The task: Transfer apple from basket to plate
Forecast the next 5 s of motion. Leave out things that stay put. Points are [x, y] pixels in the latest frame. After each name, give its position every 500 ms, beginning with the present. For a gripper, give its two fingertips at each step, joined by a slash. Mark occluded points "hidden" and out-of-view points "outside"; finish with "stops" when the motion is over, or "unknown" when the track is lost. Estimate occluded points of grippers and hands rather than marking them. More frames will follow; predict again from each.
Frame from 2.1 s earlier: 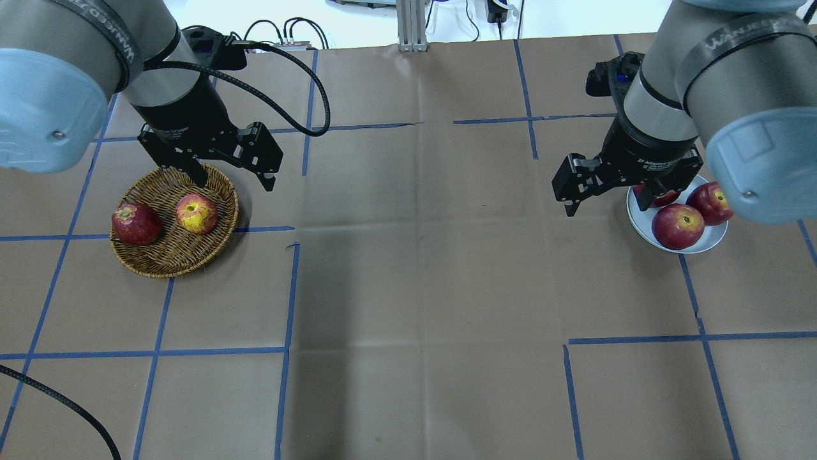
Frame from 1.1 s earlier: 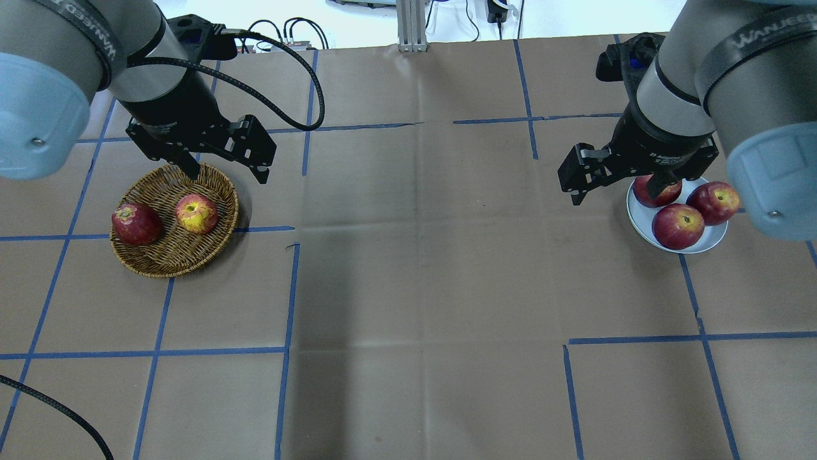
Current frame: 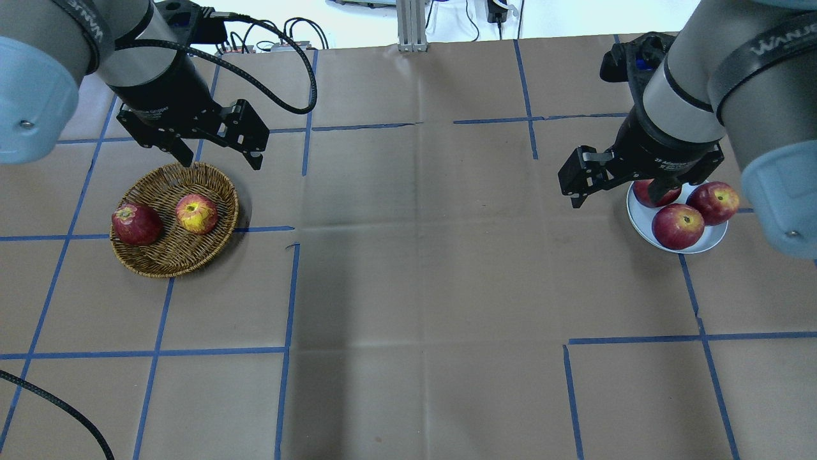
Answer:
red and yellow apple: [197, 213] [197, 213] [197, 213] [196, 214] [195, 215] [198, 208] [203, 198] [288, 199] [354, 204] [405, 207] [415, 212]
robot's left gripper: [192, 162]/[256, 164] [184, 178]/[240, 185] [162, 184]/[209, 198] [162, 193]/[203, 206] [175, 207]/[213, 219] [178, 212]/[211, 223] [196, 199]/[220, 206] [279, 195]/[305, 199] [361, 209]/[387, 210] [397, 208]/[423, 209] [399, 210]/[424, 212]

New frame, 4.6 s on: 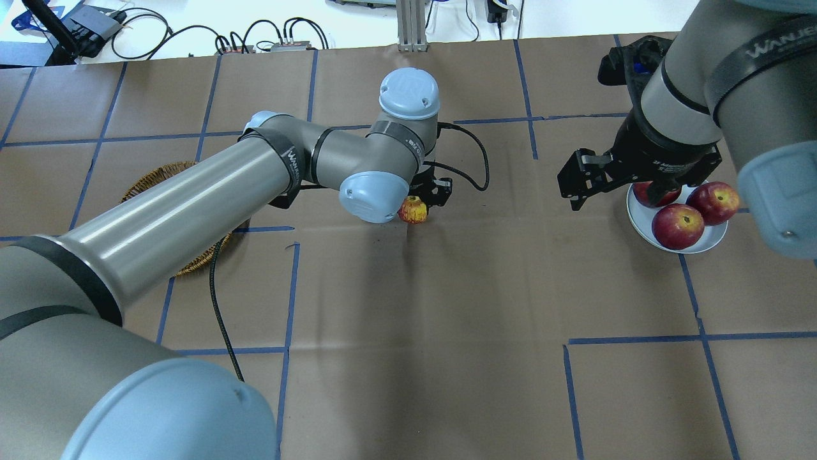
robot's left gripper: [398, 207]/[423, 209] [400, 212]/[424, 213] [404, 216]/[430, 217] [397, 211]/[441, 214] [371, 183]/[420, 185] [284, 170]/[342, 177] [233, 170]/[297, 176] [207, 178]/[271, 179] [207, 187]/[270, 188] stops
robot's right gripper: [577, 203]/[647, 198] [576, 203]/[646, 198] [577, 203]/[647, 198] [577, 203]/[647, 198] [576, 203]/[646, 198] [576, 203]/[646, 198] [554, 185]/[622, 185] [467, 169]/[527, 169] [418, 174]/[470, 174] [407, 188]/[454, 187] [398, 202]/[442, 200]

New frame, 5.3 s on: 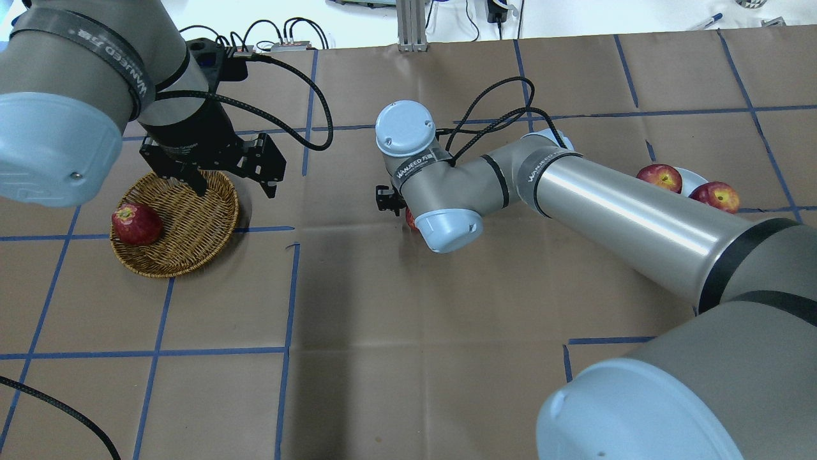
red and yellow apple: [421, 213] [425, 201] [461, 181] [587, 155] [687, 155] [713, 164] [712, 178] [709, 189] [707, 189] [701, 187] [700, 185]
robot's right gripper: [402, 211]/[443, 209] [413, 201]/[438, 200] [471, 168]/[500, 167] [599, 158]/[628, 151] [686, 159]/[713, 151] [685, 169]/[709, 159] [686, 183]/[710, 174] [689, 188]/[713, 179] [687, 190]/[714, 181] [688, 181]/[733, 164] [674, 153]/[728, 136]

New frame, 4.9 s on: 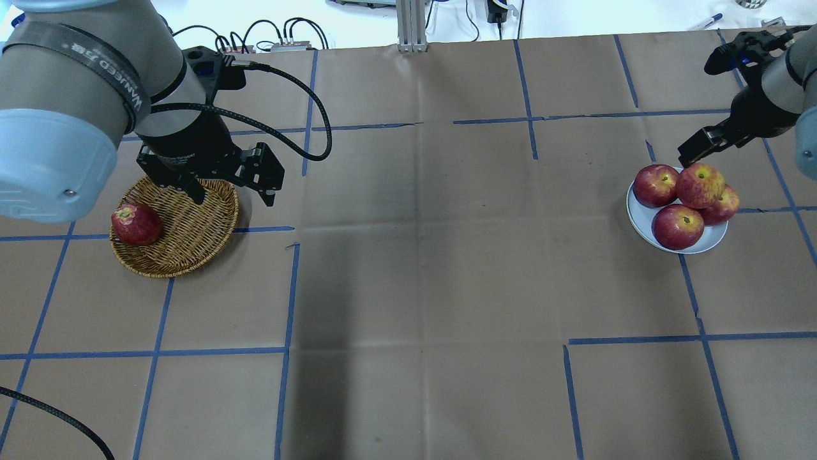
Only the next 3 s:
robot's right gripper: [684, 158]/[735, 140] [629, 156]/[691, 145] [561, 177]/[629, 172] [560, 172]/[629, 168] [570, 169]/[639, 163] [580, 167]/[649, 162] [581, 168]/[650, 162]

